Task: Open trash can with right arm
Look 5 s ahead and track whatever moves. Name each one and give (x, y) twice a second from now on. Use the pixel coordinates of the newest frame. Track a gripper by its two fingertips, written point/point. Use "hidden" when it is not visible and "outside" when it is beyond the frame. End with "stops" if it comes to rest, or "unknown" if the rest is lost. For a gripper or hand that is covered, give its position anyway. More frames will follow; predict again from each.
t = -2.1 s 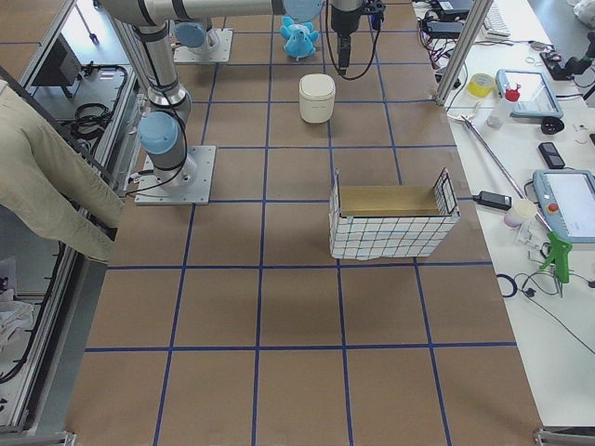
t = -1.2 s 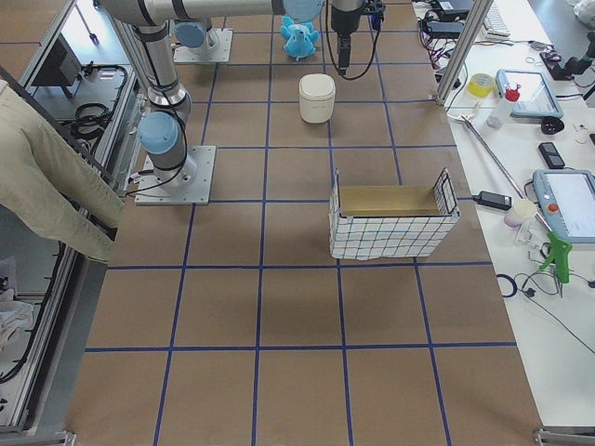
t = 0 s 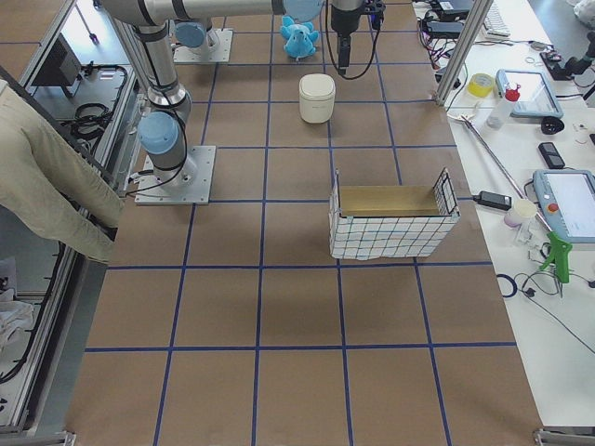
robot's right gripper: (341, 54)/(342, 74) (337, 41)/(336, 59) (324, 45)/(324, 47) (324, 56)/(324, 56) (322, 77)/(322, 77) (321, 84)/(321, 84) (316, 90)/(316, 90) (317, 86)/(317, 86) (311, 65)/(311, 65) (330, 68)/(330, 72) (343, 75)/(349, 91)

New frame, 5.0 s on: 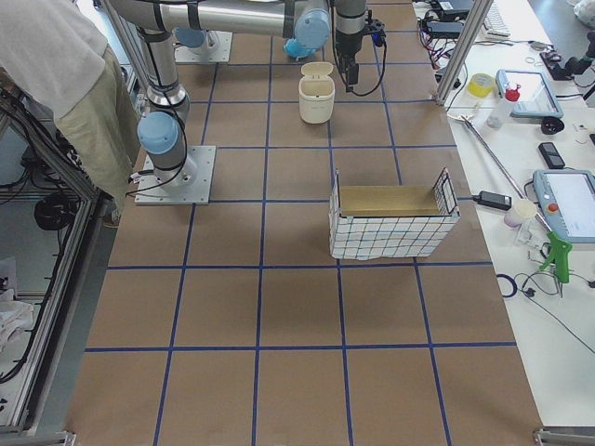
robot's right gripper: (343, 75)/(349, 91) (344, 73)/(350, 91) (339, 63)/(341, 82) (337, 63)/(339, 82) (340, 61)/(342, 79) (341, 60)/(341, 78) (340, 60)/(341, 79) (335, 62)/(336, 80) (326, 60)/(327, 79) stops

